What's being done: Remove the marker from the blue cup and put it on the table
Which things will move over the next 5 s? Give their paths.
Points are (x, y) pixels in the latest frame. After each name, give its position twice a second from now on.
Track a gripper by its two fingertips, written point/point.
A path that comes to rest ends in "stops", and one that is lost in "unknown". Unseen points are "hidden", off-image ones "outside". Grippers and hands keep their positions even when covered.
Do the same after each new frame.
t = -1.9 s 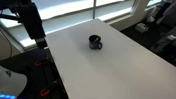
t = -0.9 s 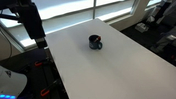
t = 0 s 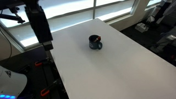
gripper: (50, 48)/(44, 34) (80, 42)/(68, 30) (83, 41)/(70, 29) (93, 37)/(79, 28) (95, 32)/(81, 25) (95, 32)/(82, 25) (105, 32)/(91, 26) (107, 28)/(94, 24) (107, 28)/(94, 23) (106, 30)/(94, 26) (104, 34)/(94, 30)

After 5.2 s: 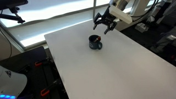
gripper: (104, 34)/(94, 30) (104, 34)/(95, 30) (105, 33)/(97, 30) (105, 33)/(98, 31) (103, 36)/(96, 33) (99, 37)/(93, 35) (99, 37)/(93, 35) (104, 36)/(98, 33) (105, 35)/(99, 33) (104, 36)/(99, 34) (104, 36)/(99, 35)

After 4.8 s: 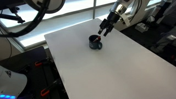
gripper: (104, 36)/(99, 34) (104, 37)/(100, 36) (104, 37)/(102, 37) (101, 37)/(100, 37) (101, 37)/(100, 37) (100, 39)/(99, 39) (100, 39)/(99, 39) (100, 36)/(98, 36) (100, 37)/(98, 37) (99, 38)/(99, 38) (100, 37)/(98, 36)

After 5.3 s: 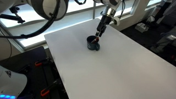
gripper: (99, 37)/(97, 36) (98, 39)/(95, 38) (97, 39)/(96, 39) (98, 39)/(97, 39) (103, 31)/(102, 31) (102, 28)/(99, 28) (97, 33)/(94, 32) (97, 36)/(93, 36) (96, 37)/(93, 37) (95, 37)/(92, 37) (95, 38)/(91, 38)

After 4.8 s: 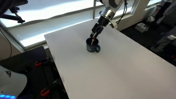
gripper: (95, 38)/(91, 37) (95, 38)/(91, 38) (92, 39)/(91, 39) (92, 40)/(91, 40) (92, 39)/(90, 39) (92, 39)/(90, 39) (96, 35)/(92, 35) (96, 35)/(91, 35) (96, 35)/(92, 36) stops

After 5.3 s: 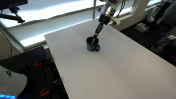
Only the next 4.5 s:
marker with orange-red cap: (93, 42) (93, 42) (93, 42) (93, 42) (92, 44) (92, 45) (92, 45) (94, 43) (101, 35) (107, 30)
dark blue cup: (93, 44) (93, 44) (93, 44) (93, 44) (92, 46) stops
gripper: (96, 36)/(95, 38) (96, 35)/(96, 37) (95, 35)/(96, 37) (94, 37)/(96, 39) (94, 38)/(95, 41) (94, 40)/(95, 41) (95, 41)/(95, 41) (97, 39)/(96, 39) (103, 30)/(103, 30) (110, 22)/(109, 23)

